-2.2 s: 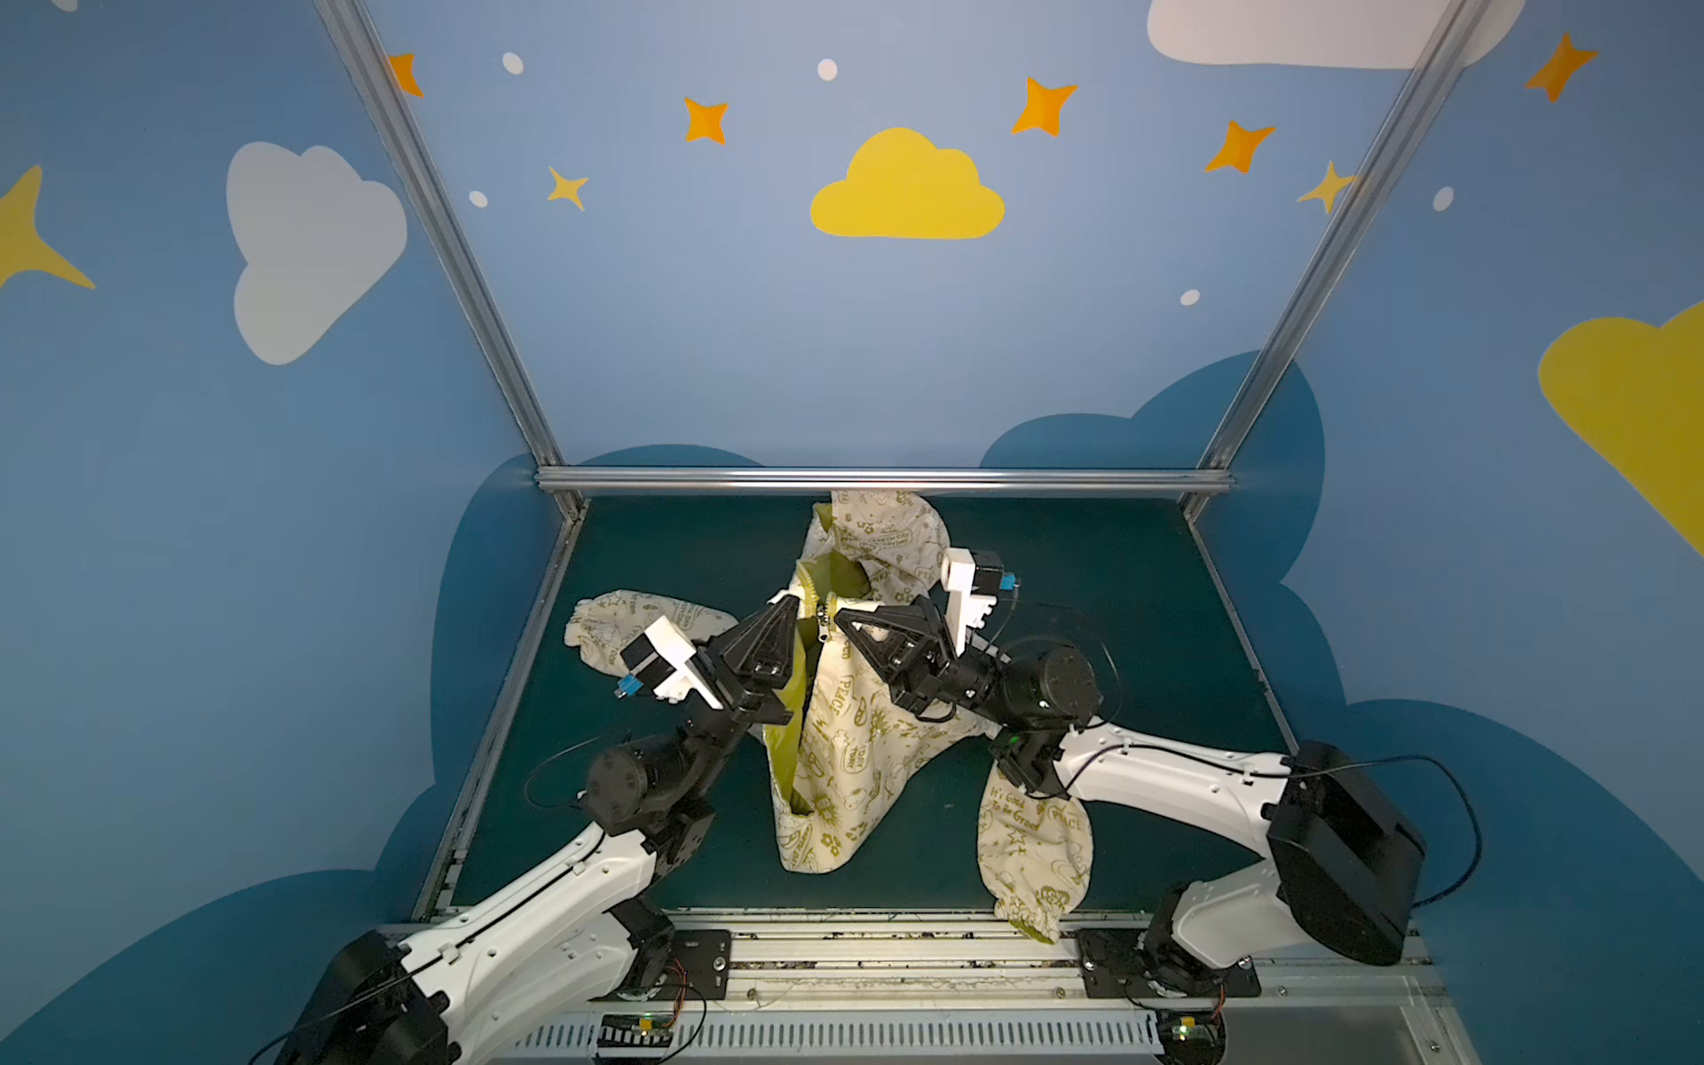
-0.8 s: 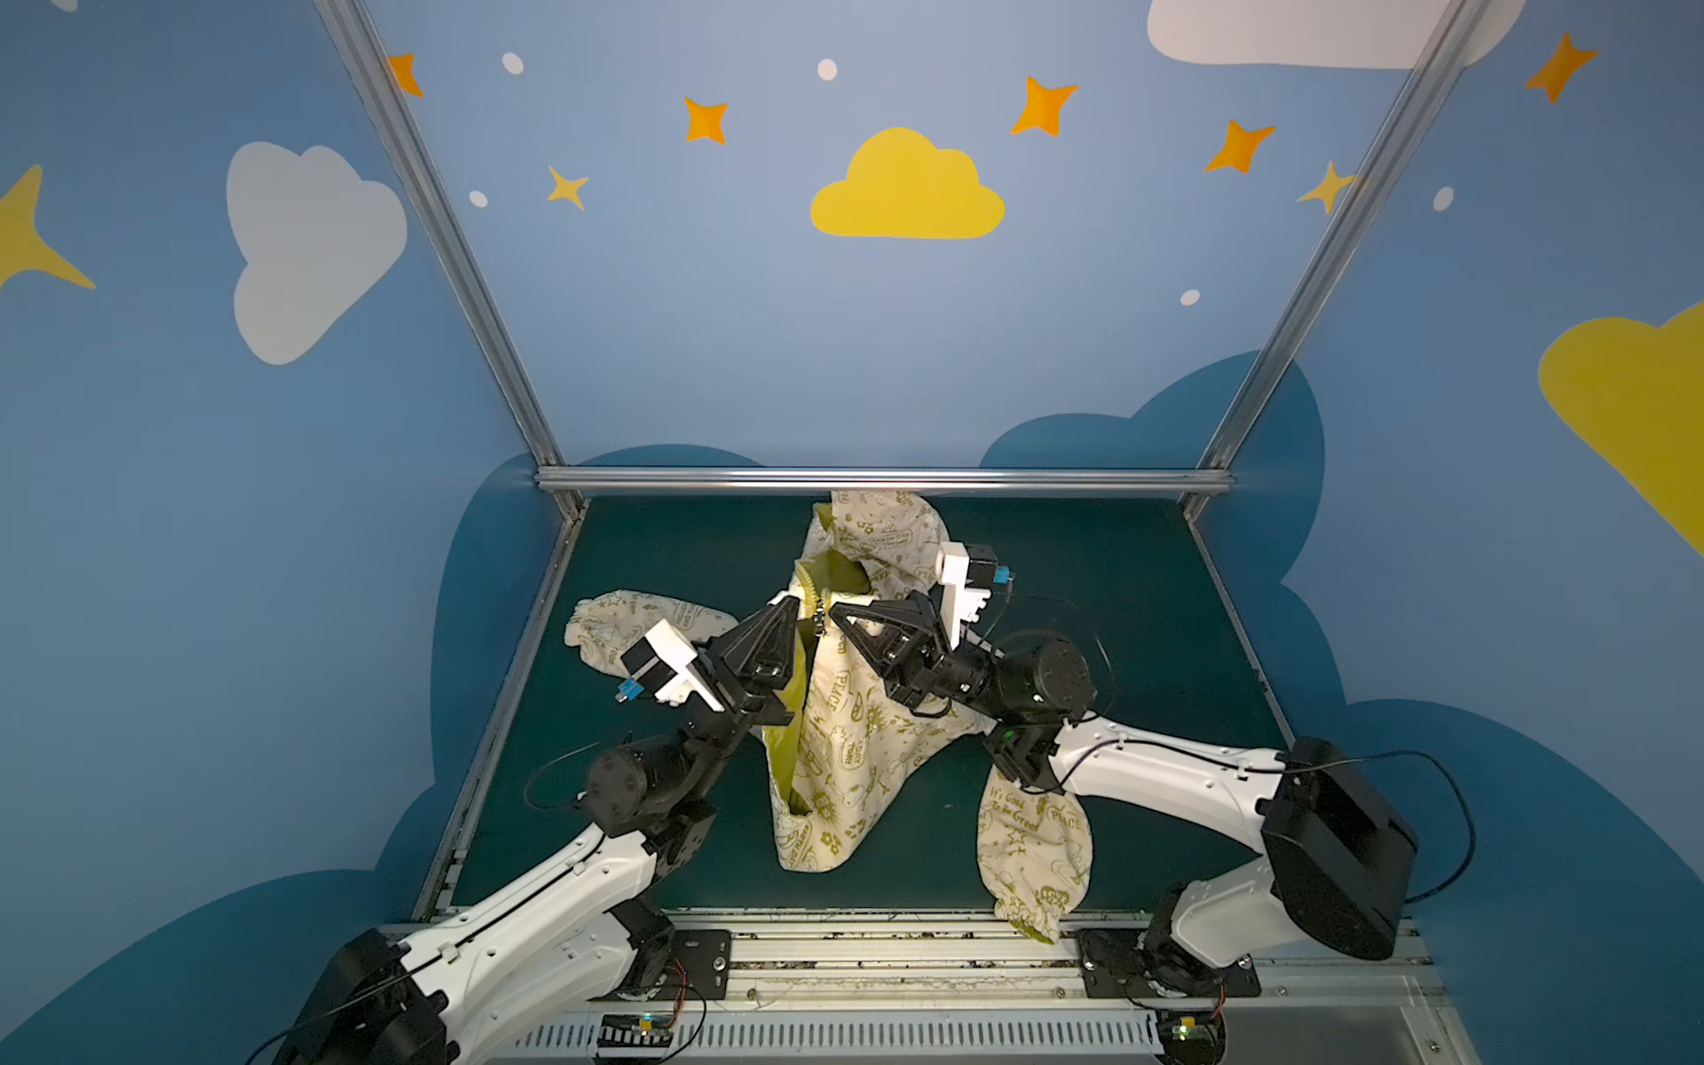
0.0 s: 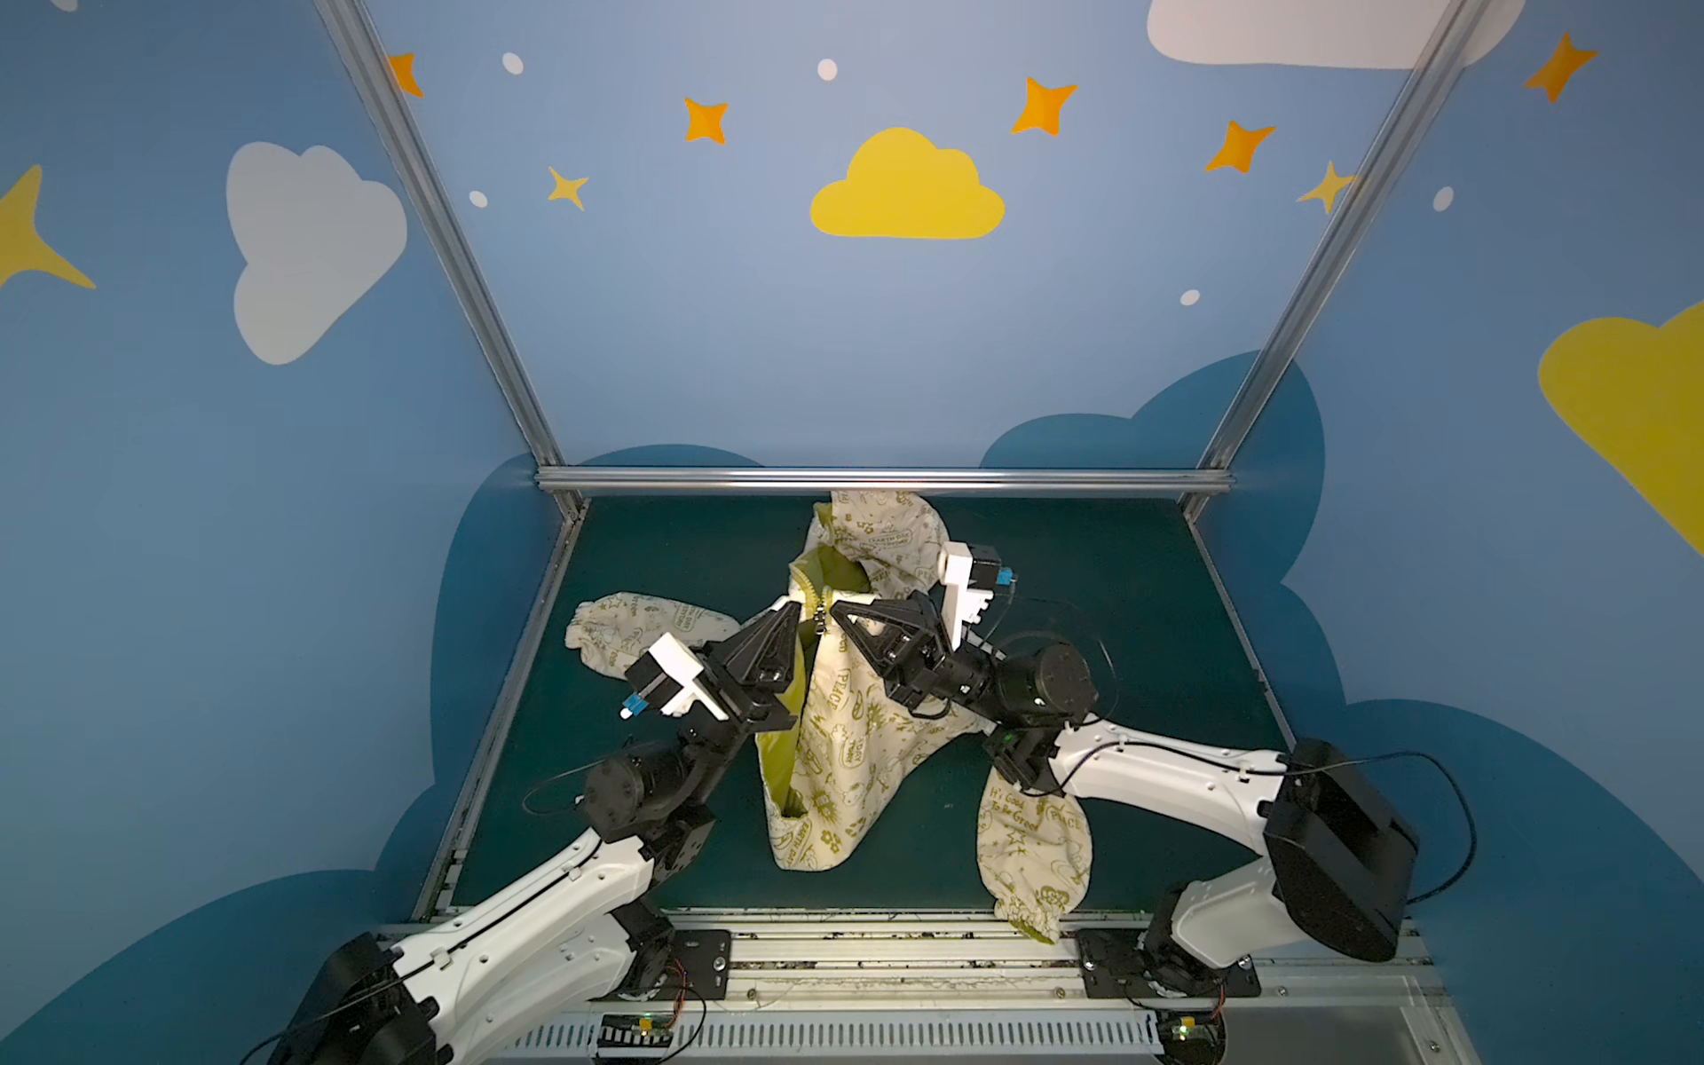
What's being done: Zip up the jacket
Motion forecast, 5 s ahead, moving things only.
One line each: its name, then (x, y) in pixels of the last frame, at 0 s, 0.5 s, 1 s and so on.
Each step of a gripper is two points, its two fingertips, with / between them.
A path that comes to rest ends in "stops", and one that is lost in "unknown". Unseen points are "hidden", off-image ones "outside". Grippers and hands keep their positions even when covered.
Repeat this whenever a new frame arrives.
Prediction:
robot's left gripper: (793, 601)/(794, 602) (789, 600)/(790, 601) (786, 604)/(788, 605) (791, 609)/(791, 610) (800, 613)/(801, 614) (836, 582)/(837, 583) (867, 606)/(868, 606) (879, 627)/(880, 628) (880, 646)/(881, 646) stops
robot's right gripper: (834, 607)/(833, 606) (833, 610)/(833, 609) (831, 615)/(831, 614) (832, 620)/(832, 618) (840, 605)/(841, 604) (863, 579)/(863, 579) (890, 596)/(890, 596) (896, 621)/(907, 626) (942, 642)/(973, 641) (922, 714)/(947, 663) (887, 696)/(903, 643)

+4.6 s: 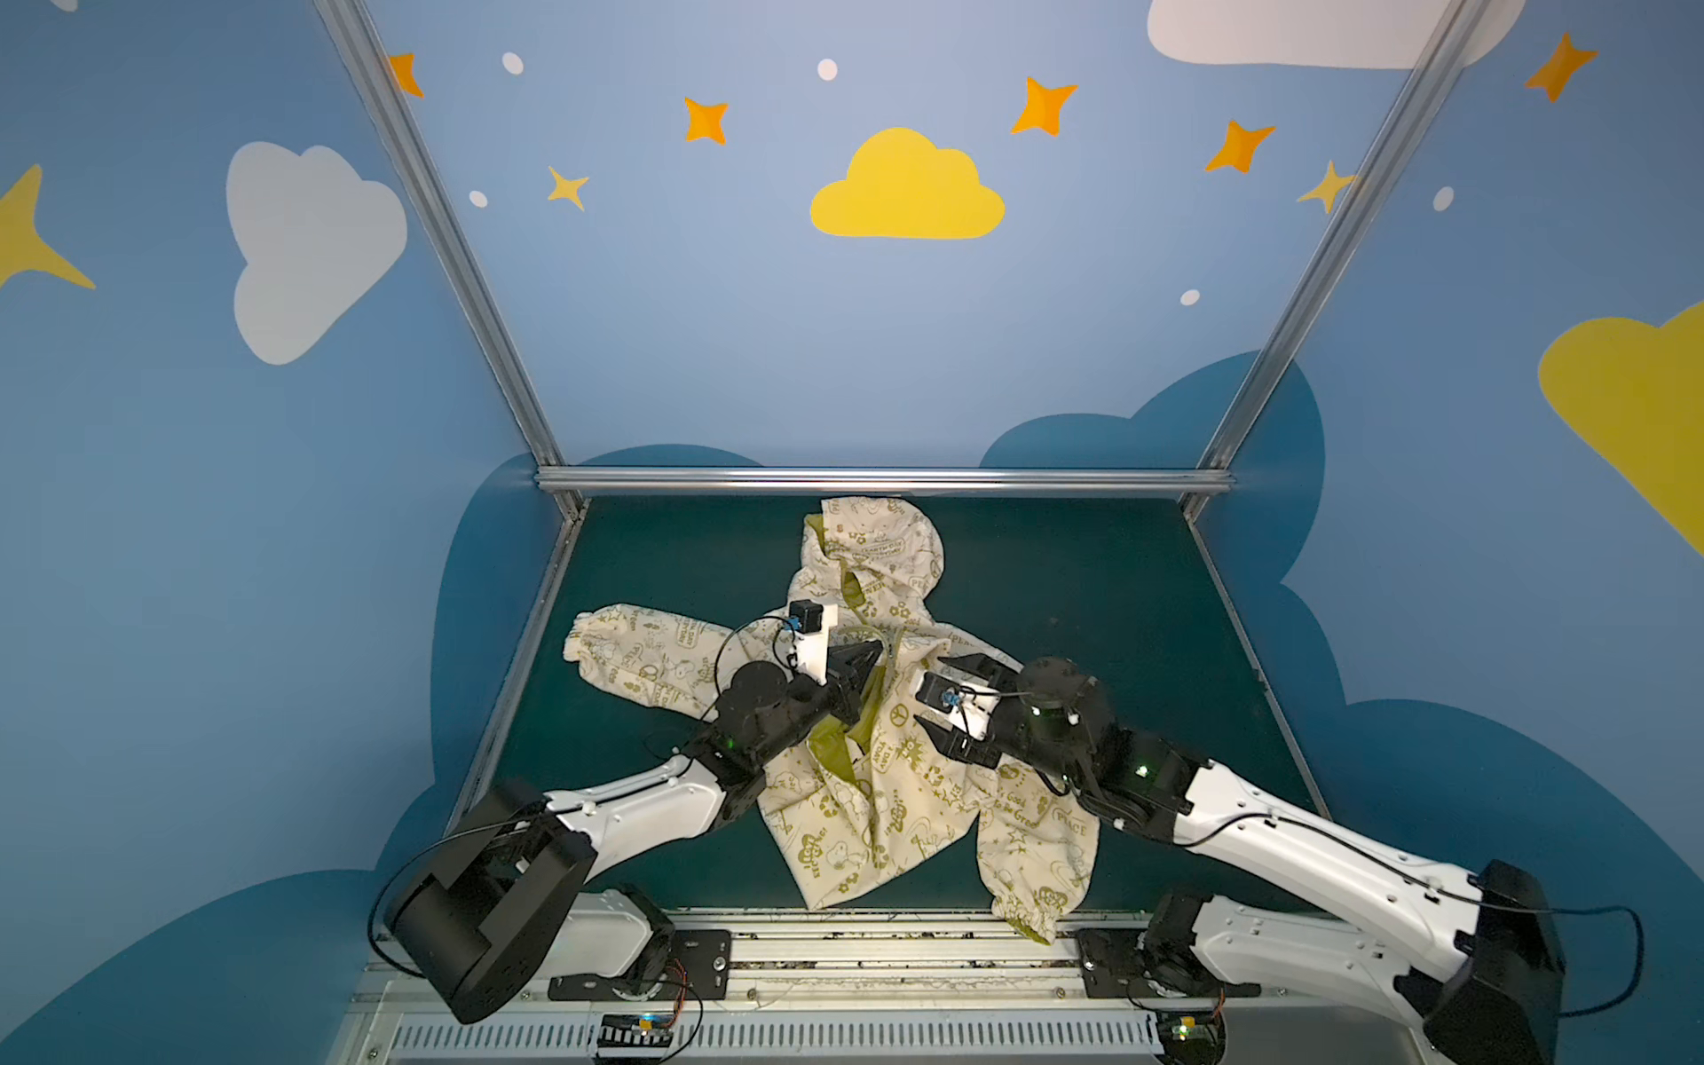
robot's right gripper: (918, 714)/(941, 662) (886, 692)/(901, 639) (880, 686)/(894, 636) (880, 671)/(889, 641) (884, 660)/(889, 644) (890, 649)/(891, 648) (886, 646)/(887, 642) (885, 647)/(886, 646) (878, 634)/(878, 633) (876, 615)/(877, 614) (897, 609)/(897, 608)

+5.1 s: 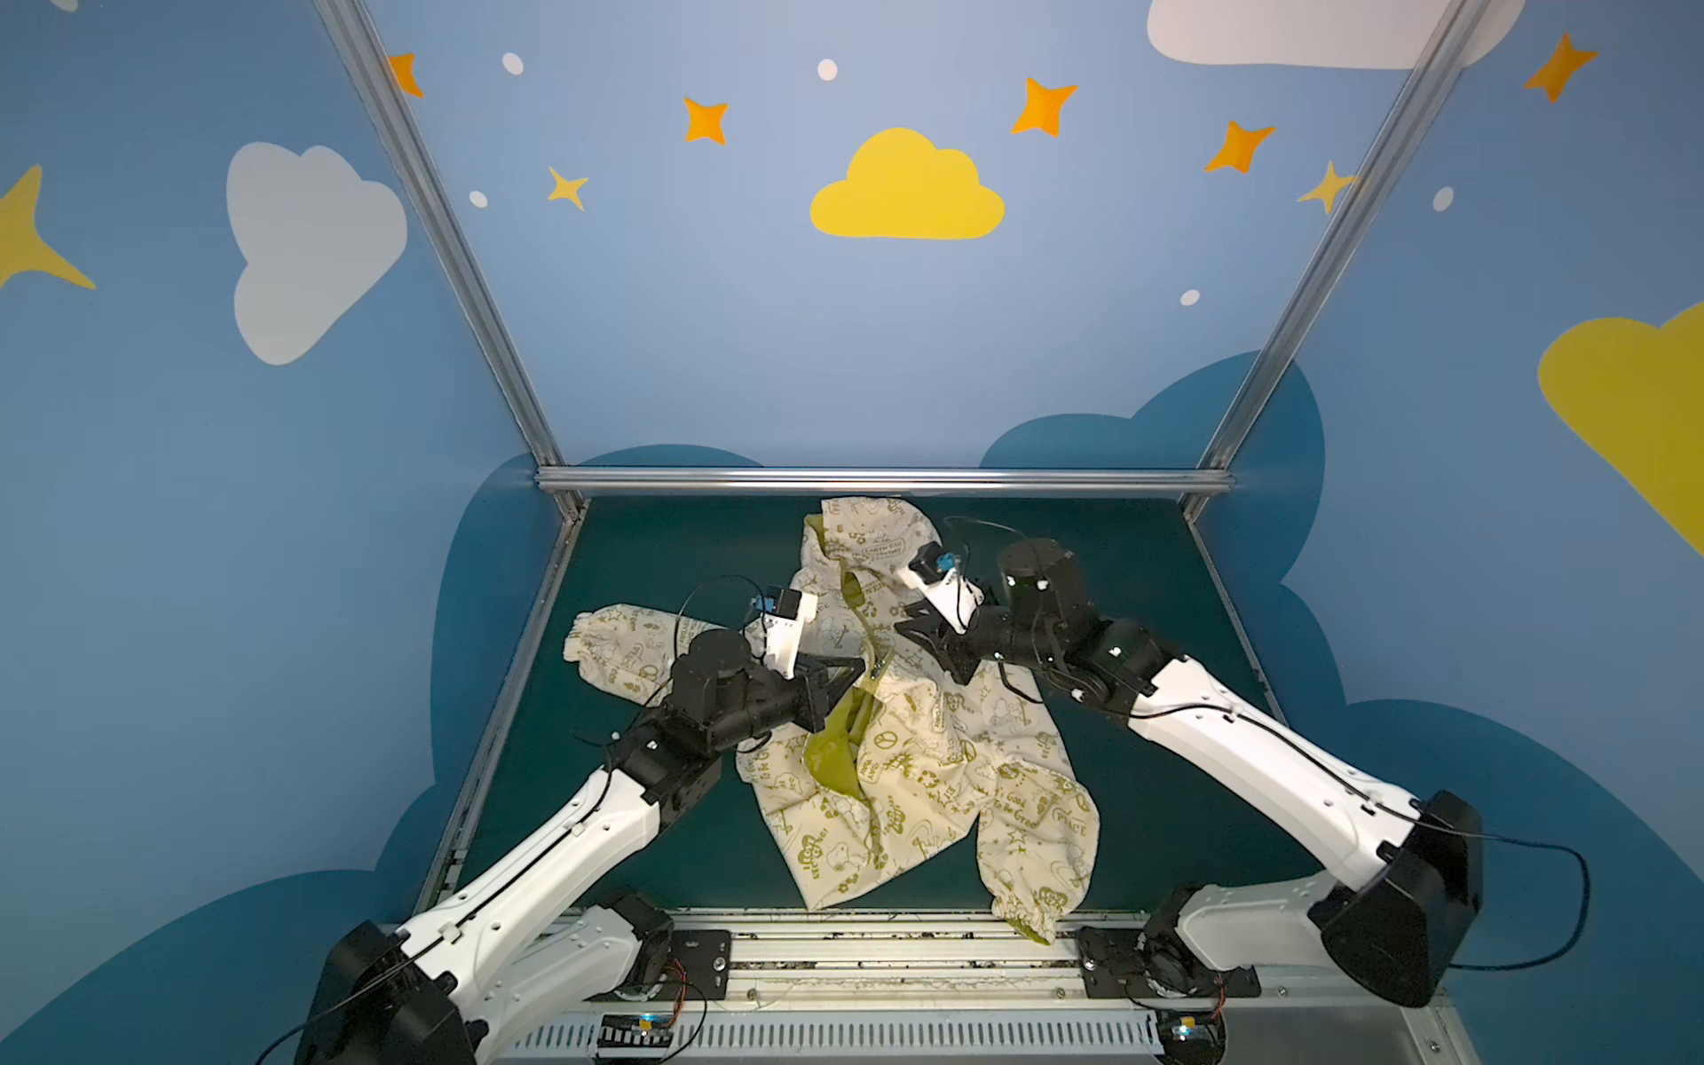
cream jacket with green print: (876, 722) (876, 722) (876, 722) (876, 722) (876, 722) (876, 722) (876, 722) (883, 700) (913, 656) (929, 649) (922, 676)
robot's left gripper: (861, 663)/(861, 664) (855, 705)/(855, 706) (845, 720)/(846, 720) (846, 713)/(846, 713) (844, 710)/(845, 711) (846, 711)/(847, 712) (850, 712)/(851, 712) (863, 662)/(864, 663) (879, 467)/(880, 468) (799, 709)/(800, 709) (722, 688)/(723, 688)
robot's right gripper: (895, 629)/(904, 615) (877, 689)/(890, 666) (880, 715)/(883, 684) (859, 733)/(858, 702) (862, 726)/(862, 717) (865, 723)/(865, 722) (869, 702)/(869, 701) (902, 611)/(902, 610) (979, 411)/(981, 410) (966, 671)/(967, 670) (981, 609)/(982, 609)

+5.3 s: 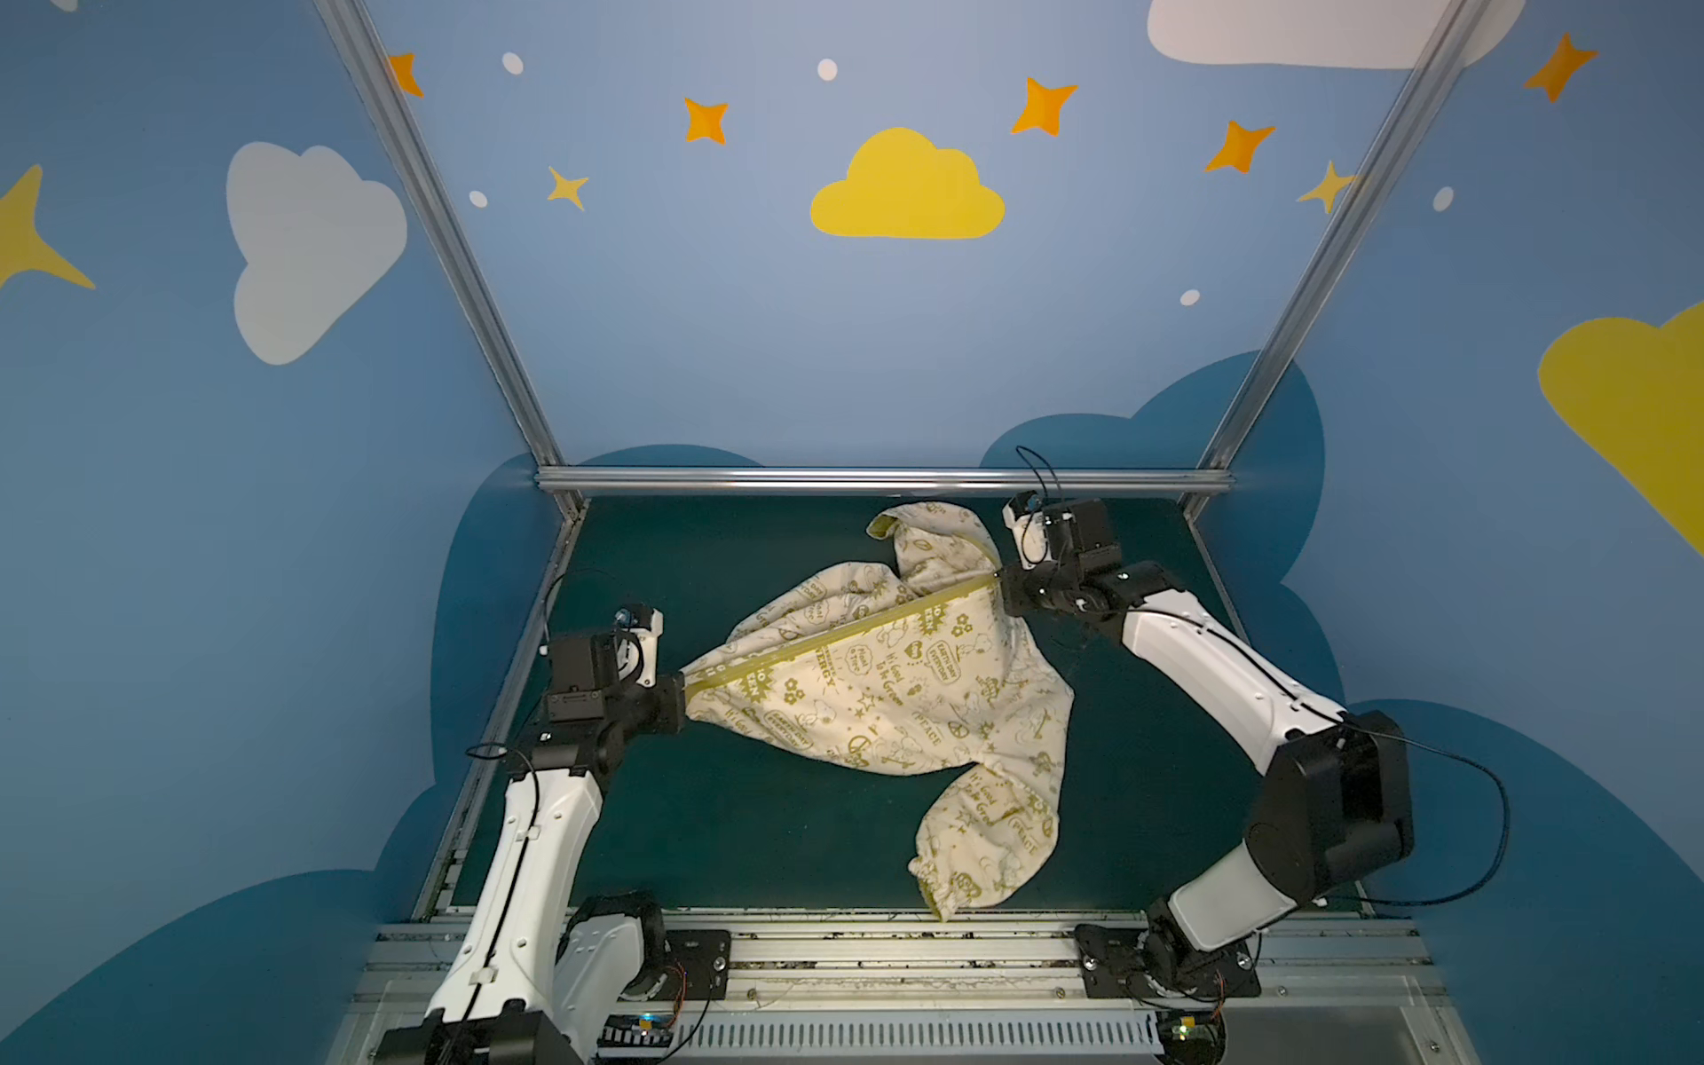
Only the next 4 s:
cream jacket with green print: (926, 687) (919, 708) (919, 626) (919, 651) (935, 663) stops
robot's left gripper: (674, 683)/(675, 683) (663, 666)/(664, 666) (681, 508)/(682, 508) (706, 625)/(707, 625) (669, 662)/(708, 660) (642, 658)/(705, 657) (647, 664)/(708, 658) (662, 653)/(721, 653) (662, 648)/(722, 649)
robot's right gripper: (1008, 578)/(1009, 578) (1057, 572)/(1058, 572) (1105, 523)/(1106, 523) (1115, 657)/(1116, 657) (1133, 677)/(1180, 692) (1132, 678)/(1193, 696) (1097, 662)/(1154, 669) (1081, 656)/(1137, 658) (1084, 642)/(1140, 644)

